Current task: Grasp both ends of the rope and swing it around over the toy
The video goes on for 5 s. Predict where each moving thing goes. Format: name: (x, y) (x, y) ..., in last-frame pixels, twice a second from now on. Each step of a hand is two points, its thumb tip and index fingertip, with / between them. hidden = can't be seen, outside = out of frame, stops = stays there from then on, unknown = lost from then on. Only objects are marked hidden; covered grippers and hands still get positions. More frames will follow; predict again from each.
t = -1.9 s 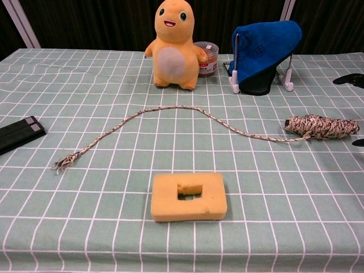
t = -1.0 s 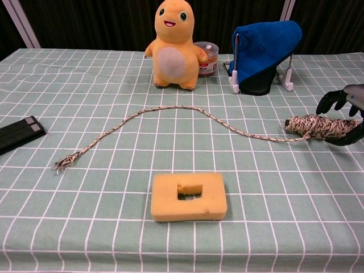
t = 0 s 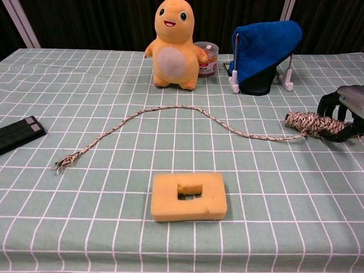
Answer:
braided rope with wound bundle: (243, 130) (241, 118) (236, 94) (243, 84) (252, 82) (254, 80) (256, 80) (257, 80) (255, 80) (256, 80) (255, 75)
left robot hand: outside outside outside (7, 136)/(31, 104) (42, 147)/(58, 121) (88, 148)/(89, 130) (89, 153)/(77, 142) (86, 160)/(78, 147) (74, 156)/(74, 150) (77, 155)/(79, 150) (78, 128)/(80, 122)
right robot hand: (321, 133)/(320, 117) (316, 121)/(317, 104) outside (338, 1)/(344, 0) (335, 2)/(341, 0) (332, 5)/(338, 0) (334, 8)/(340, 0) (334, 10)/(341, 0) (336, 10)/(342, 0) (337, 11)/(343, 0) (336, 6)/(342, 0)

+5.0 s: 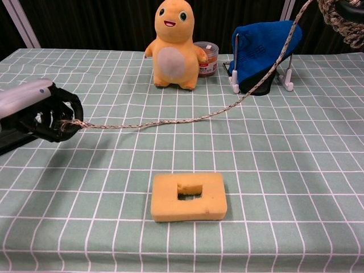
braided rope with wound bundle: (255, 75) (236, 63) (197, 54) (171, 74) (161, 69) (159, 74) (189, 55) (228, 31) (246, 13) (306, 7) (227, 16)
left robot hand: (78, 126)/(80, 121) (59, 65)/(59, 56) outside outside outside outside outside outside outside outside outside
right robot hand: (336, 6)/(342, 0) (304, 15)/(311, 0) (247, 37)/(253, 19) (202, 69)/(206, 51) (168, 81)/(172, 60) (150, 81)/(156, 59) (185, 64)/(190, 39) (232, 33)/(237, 11) (279, 2)/(284, 1) outside (289, 4)/(295, 0)

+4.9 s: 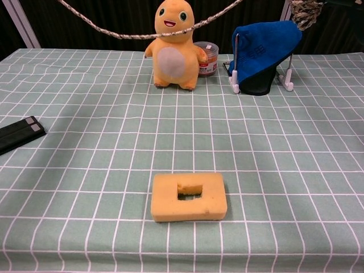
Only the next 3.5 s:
braided rope with wound bundle: (233, 13) (208, 26) (196, 34) (197, 35) (203, 35) (241, 23) (287, 11) (305, 8)
right robot hand: (304, 0)/(310, 0) (248, 15)/(253, 1) (204, 30)/(211, 8) (191, 43)/(198, 19) (202, 44)/(209, 17) (244, 20)/(250, 3) (282, 0)/(287, 0) outside

